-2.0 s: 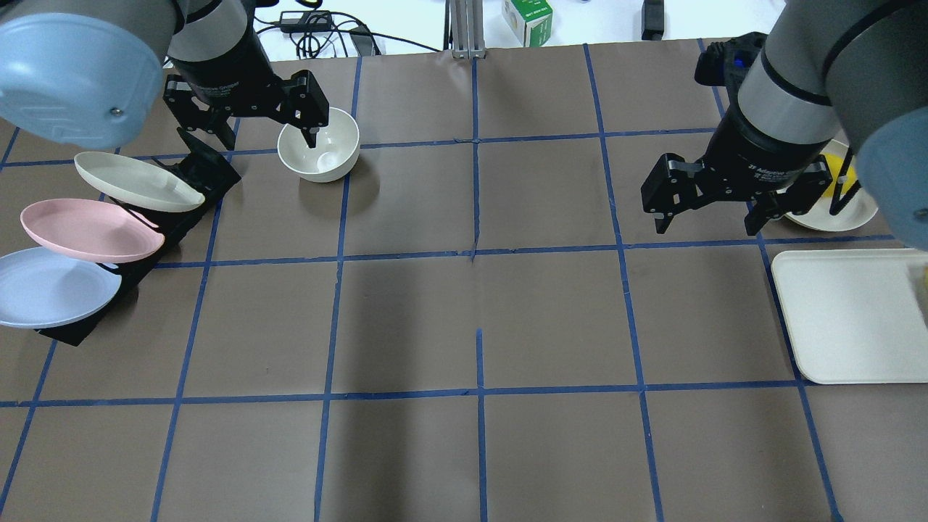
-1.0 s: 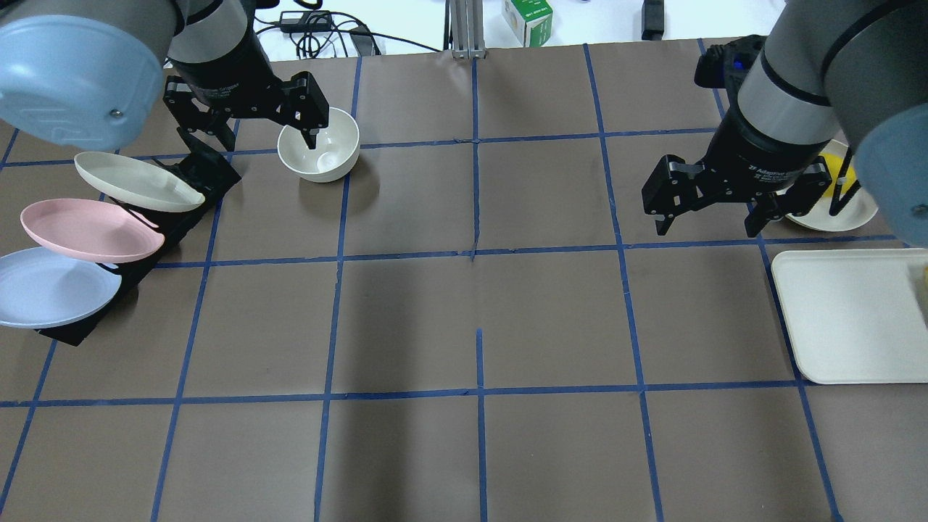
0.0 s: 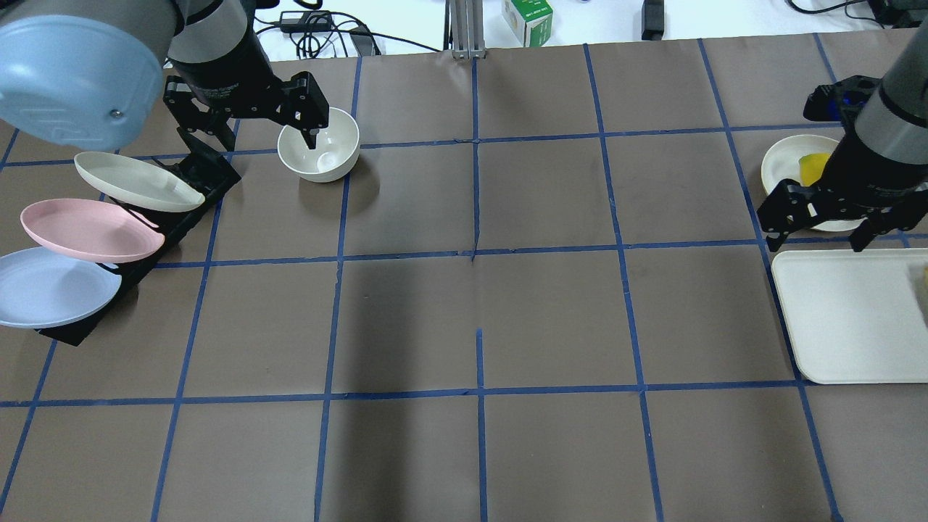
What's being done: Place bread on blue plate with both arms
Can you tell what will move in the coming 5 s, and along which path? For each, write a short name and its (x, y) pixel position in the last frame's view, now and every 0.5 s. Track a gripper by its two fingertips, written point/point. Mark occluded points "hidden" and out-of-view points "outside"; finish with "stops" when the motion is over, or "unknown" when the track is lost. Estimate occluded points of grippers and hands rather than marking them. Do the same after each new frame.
robot's left gripper: (236, 145)/(310, 143) (236, 145)/(310, 143) (236, 145)/(310, 143) (245, 144)/(317, 139) (250, 143)/(320, 140) (249, 143)/(320, 140) (247, 142)/(318, 140) (207, 143)/(280, 138) (62, 175)/(140, 153) outside outside
robot's right gripper: (773, 244)/(852, 244) (843, 254)/(916, 243) (916, 267)/outside outside outside outside outside outside outside outside outside

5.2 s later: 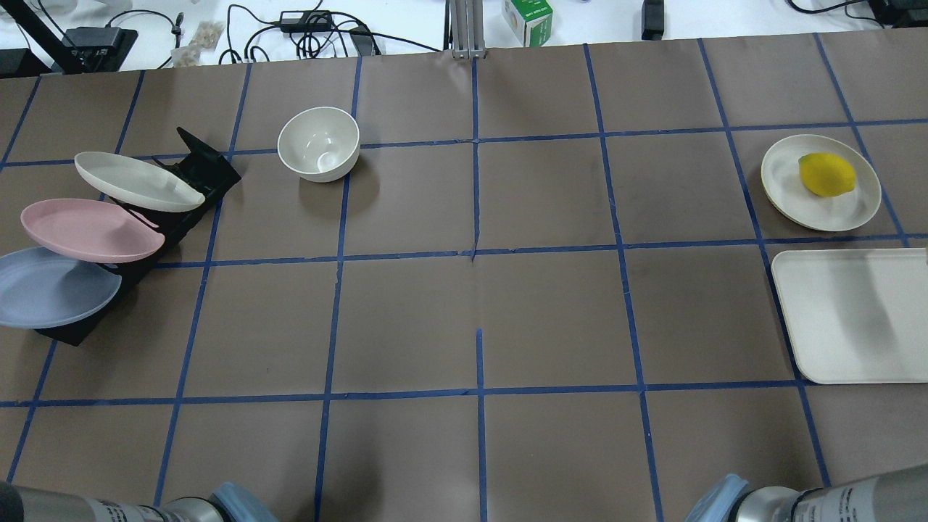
blue plate: (49, 287) (49, 287) (49, 287) (45, 285) (22, 281) (19, 266) (68, 220) (117, 174) (250, 180) (411, 204) (470, 238)
striped bread roll: hidden (924, 262) (910, 267) (870, 261) (786, 243) (717, 231) (688, 239) (658, 246) (646, 251) (639, 256) (624, 241)
robot's left gripper: outside outside outside outside outside outside outside (2, 202)/(2, 202) (234, 183)/(234, 183) (376, 216)/(376, 216) (422, 246)/(422, 246)
robot's right gripper: outside outside (921, 256)/outside (879, 245)/(887, 246) (810, 209)/(819, 210) (697, 208)/(706, 209) (656, 216)/(664, 218) (653, 223)/(662, 224) (651, 233)/(660, 234) (642, 235)/(650, 236) (626, 219)/(634, 221)

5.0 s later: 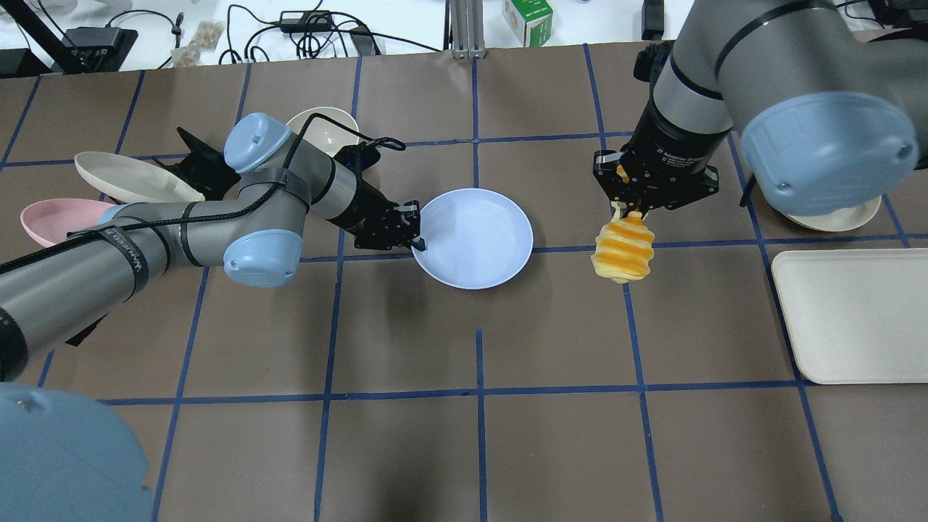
striped bread roll: (624, 241) (554, 238) (512, 249) (489, 260) (479, 267) stops
robot's left gripper: (422, 247)/(422, 247) (421, 257)/(431, 252) (351, 217)/(399, 201) (310, 188)/(367, 173) (253, 172)/(324, 160) (210, 169)/(290, 160) stops
robot's right gripper: (624, 219)/(633, 220) (555, 216)/(562, 217) (513, 230)/(520, 230) (492, 245)/(498, 245) (478, 253)/(484, 253) (474, 261)/(485, 261) (452, 253)/(502, 252) (503, 206)/(561, 209) (587, 180)/(654, 189) (621, 176)/(698, 186) (627, 178)/(706, 186)

